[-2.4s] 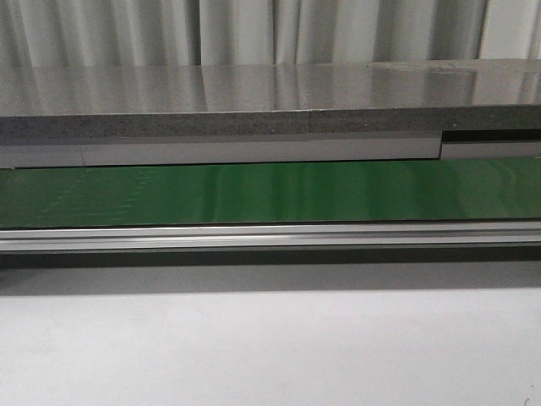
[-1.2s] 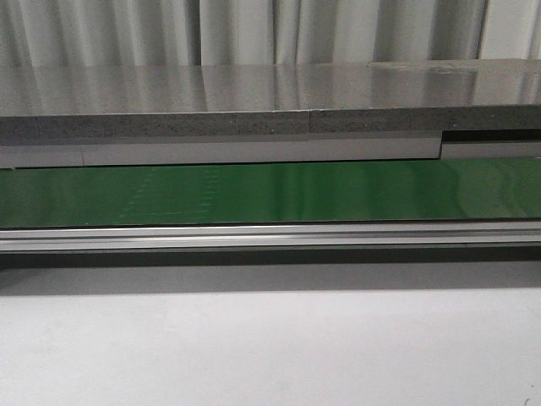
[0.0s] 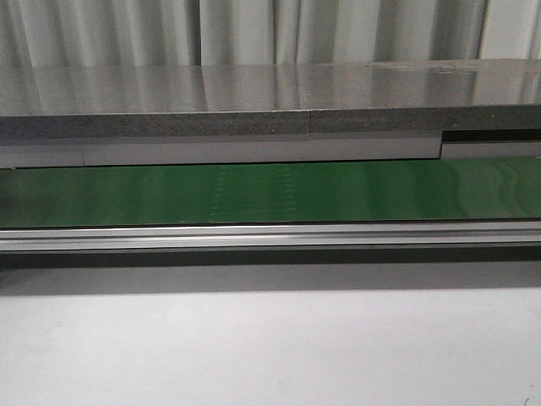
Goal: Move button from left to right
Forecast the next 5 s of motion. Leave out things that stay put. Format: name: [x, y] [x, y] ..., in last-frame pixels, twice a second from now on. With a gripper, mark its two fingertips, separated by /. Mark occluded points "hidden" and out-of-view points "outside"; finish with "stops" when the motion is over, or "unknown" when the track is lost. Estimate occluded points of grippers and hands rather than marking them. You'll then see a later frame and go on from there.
black push button with yellow cap: hidden hidden [3, 180] [32, 182] [60, 185] [91, 186] [127, 185] [162, 184] [198, 183] [236, 182] [276, 181]

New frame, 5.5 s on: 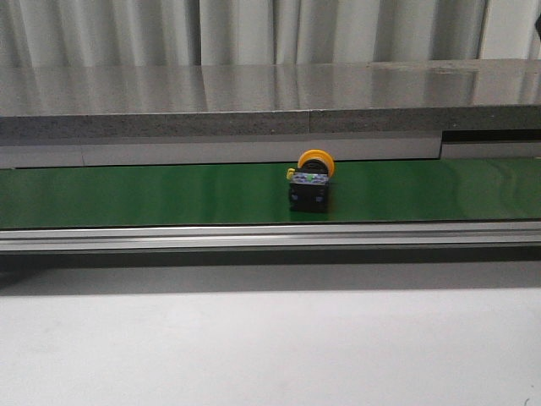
black push button with yellow cap: [311, 180] [348, 179] [387, 179] [428, 178] [458, 178] [466, 178] hidden hidden hidden hidden hidden
robot's right gripper: outside [474, 99]/[539, 111] [439, 127]/[499, 137] [438, 123]/[498, 134] [431, 168]/[488, 178] [440, 180]/[480, 186] [527, 89]/outside outside outside outside outside

